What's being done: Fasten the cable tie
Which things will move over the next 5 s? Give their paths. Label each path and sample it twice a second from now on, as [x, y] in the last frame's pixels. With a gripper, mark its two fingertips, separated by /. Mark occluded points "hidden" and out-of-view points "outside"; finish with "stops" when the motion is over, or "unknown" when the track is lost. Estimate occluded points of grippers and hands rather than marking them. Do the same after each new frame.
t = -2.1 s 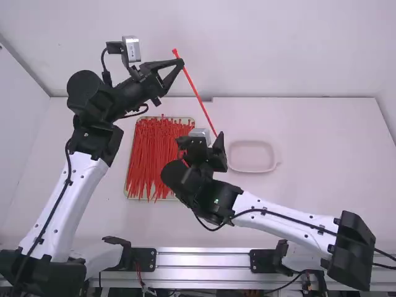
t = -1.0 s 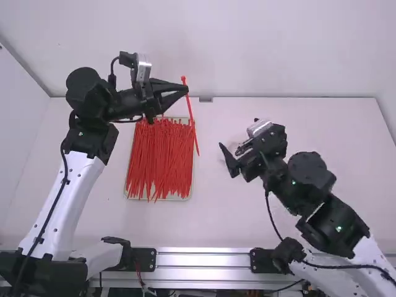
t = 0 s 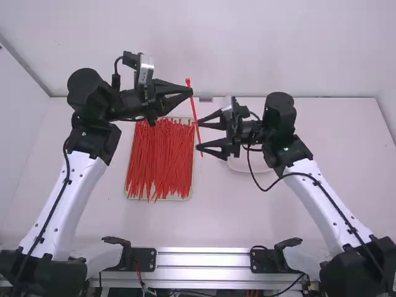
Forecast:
red cable tie: [195, 117] [196, 121] [196, 119] [196, 119] [196, 119] [195, 120] [195, 120] [194, 121] [194, 120] [196, 118] [192, 126]
robot's left gripper: [192, 91]/[192, 91] [194, 90]/[194, 90] [190, 85]/[191, 86] [190, 82]/[192, 89] [191, 84]/[192, 90] [192, 86]/[192, 90] [193, 89]/[193, 90] [193, 91]/[193, 91] [192, 90]/[192, 90] [194, 85]/[194, 85] [181, 81]/[181, 81]
robot's right gripper: [197, 146]/[198, 124] [193, 135]/[193, 135] [193, 133]/[193, 133] [193, 133]/[193, 133] [192, 133]/[192, 133] [192, 133]/[192, 133] [192, 133]/[192, 133] [193, 135]/[193, 129] [215, 146]/[214, 117] [223, 155]/[226, 126] [212, 170]/[207, 136]

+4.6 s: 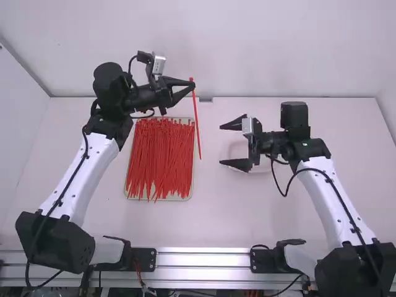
red cable tie: [196, 118] [191, 128] [189, 138] [190, 141] [191, 142] [191, 143] [191, 143] [192, 139] [192, 135] stops
robot's left gripper: [194, 84]/[194, 84] [181, 84]/[181, 84] [186, 97]/[186, 97] [186, 97]/[186, 97] [186, 98]/[186, 98] [186, 100]/[186, 100] [186, 100]/[186, 100] [186, 99]/[186, 99] [186, 98]/[186, 98] [189, 100]/[189, 100] [197, 108]/[197, 108]
robot's right gripper: [220, 161]/[220, 128] [210, 171]/[204, 139] [205, 175]/[201, 152] [196, 182]/[192, 164] [194, 176]/[193, 170] [194, 173]/[194, 171] [195, 171]/[195, 171] [195, 171]/[195, 171] [199, 166]/[199, 166] [196, 167]/[196, 167] [193, 167]/[193, 167]

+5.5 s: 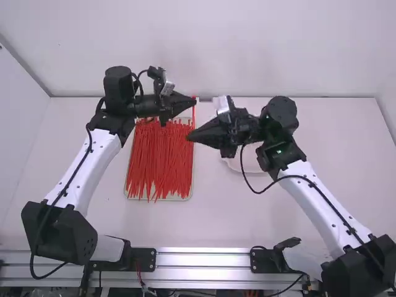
red cable tie: [192, 121] [198, 116] [202, 115] [202, 118] [201, 121] stops
robot's left gripper: [196, 101]/[196, 101] [196, 97]/[196, 97] [197, 94]/[197, 94] [197, 98]/[197, 98] [201, 102]/[201, 102] stops
robot's right gripper: [188, 137]/[188, 137] [199, 122]/[199, 122] [203, 121]/[203, 121] [205, 129]/[205, 129] [204, 127]/[204, 127] [200, 128]/[200, 128] stops

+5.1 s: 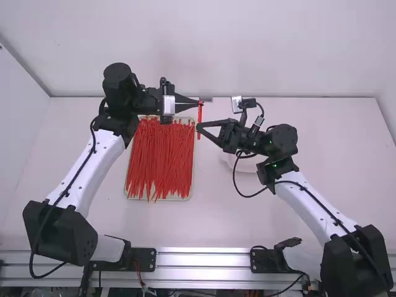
red cable tie: [199, 119] [200, 120] [200, 121] [199, 122] [199, 123] [200, 127] [202, 133] [209, 139] [209, 140] [208, 144] [208, 148]
robot's left gripper: [203, 103]/[203, 103] [203, 104]/[203, 104] [203, 108]/[203, 108] [202, 113]/[202, 113] [203, 119]/[203, 119] [202, 121]/[202, 121] [205, 126]/[205, 126] [212, 134]/[212, 134] [212, 134]/[212, 134] [211, 138]/[211, 138] [210, 149]/[210, 149]
robot's right gripper: [198, 126]/[198, 126] [201, 124]/[201, 124] [198, 124]/[198, 124] [199, 121]/[199, 121] [199, 121]/[199, 121] [201, 125]/[202, 123] [211, 121]/[211, 119] [210, 120]/[210, 120] [211, 121]/[211, 121] [210, 123]/[210, 123] [210, 125]/[210, 125]

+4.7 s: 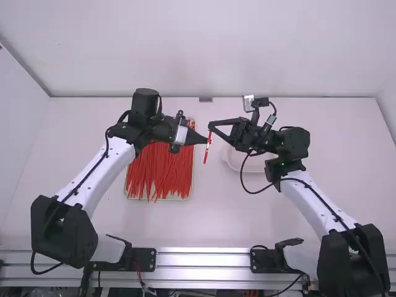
red cable tie: [208, 145] [207, 150] [206, 156] [204, 160] [209, 157] [209, 136] [209, 123] [210, 123] [210, 123] [229, 116] [246, 115]
robot's left gripper: [211, 142]/[211, 142] [209, 155]/[209, 155] [206, 171]/[206, 171] [205, 177]/[205, 177] [204, 179]/[204, 179] [209, 158]/[209, 158] [209, 151]/[209, 151] [209, 150]/[209, 150] [211, 150]/[211, 150] [207, 126]/[208, 154] [192, 128]/[197, 146]
robot's right gripper: [210, 124]/[210, 124] [210, 125]/[210, 125] [210, 127]/[210, 127] [206, 130]/[206, 130] [217, 127]/[217, 122] [229, 134]/[229, 127] [215, 144]/[215, 136] [204, 145]/[205, 138] [205, 140]/[205, 140] [214, 134]/[214, 134] [240, 127]/[240, 127]

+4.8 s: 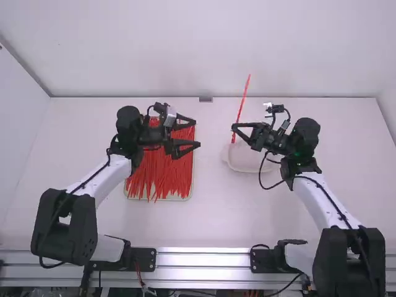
red cable tie: [240, 111] [255, 119] [250, 124] [252, 136] [249, 147] [248, 152] stops
robot's left gripper: [196, 122]/[200, 143] [182, 135]/[192, 150] [179, 135]/[190, 149] [179, 136]/[191, 149] [179, 136]/[191, 149] [169, 140]/[183, 150] [155, 138]/[173, 143] [144, 139]/[161, 145] [133, 164]/[141, 165] [133, 175]/[134, 175] [130, 170]/[130, 170]
robot's right gripper: [231, 126]/[231, 126] [246, 130]/[246, 130] [244, 135]/[244, 135] [247, 144]/[247, 144] [240, 141]/[259, 146] [241, 143]/[260, 147] [241, 141]/[262, 143] [267, 154]/[285, 155] [272, 180]/[281, 180] [279, 178]/[279, 178] [283, 172]/[283, 172]

